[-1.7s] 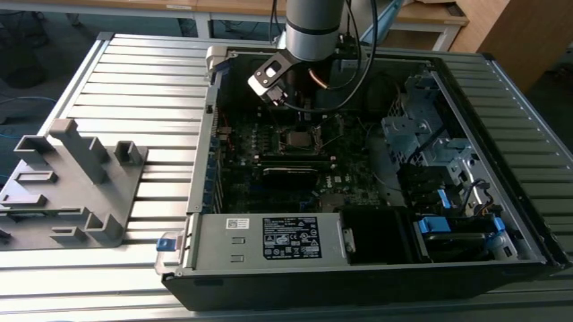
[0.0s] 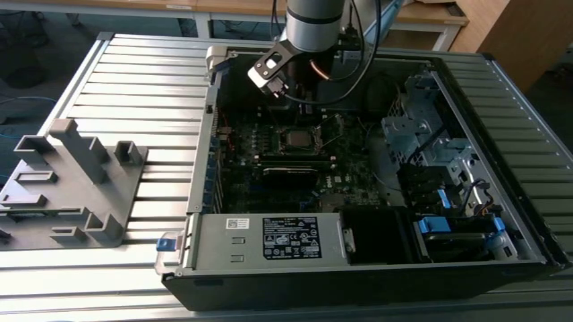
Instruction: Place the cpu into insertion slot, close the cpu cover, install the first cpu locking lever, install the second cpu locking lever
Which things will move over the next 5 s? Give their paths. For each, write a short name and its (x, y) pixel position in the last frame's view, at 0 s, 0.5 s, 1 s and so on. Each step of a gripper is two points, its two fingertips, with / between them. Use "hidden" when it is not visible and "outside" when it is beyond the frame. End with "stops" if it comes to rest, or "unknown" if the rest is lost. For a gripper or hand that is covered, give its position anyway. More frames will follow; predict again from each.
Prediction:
gripper: (303, 126)/(303, 126) (303, 124)/(303, 124) (303, 124)/(303, 124) (304, 123)/(304, 123) (304, 121)/(304, 121) (304, 120)/(304, 120) (304, 120)/(304, 120) (308, 120)/(308, 120) (314, 120)/(314, 120) (321, 120)/(321, 120) (322, 120)/(322, 119)

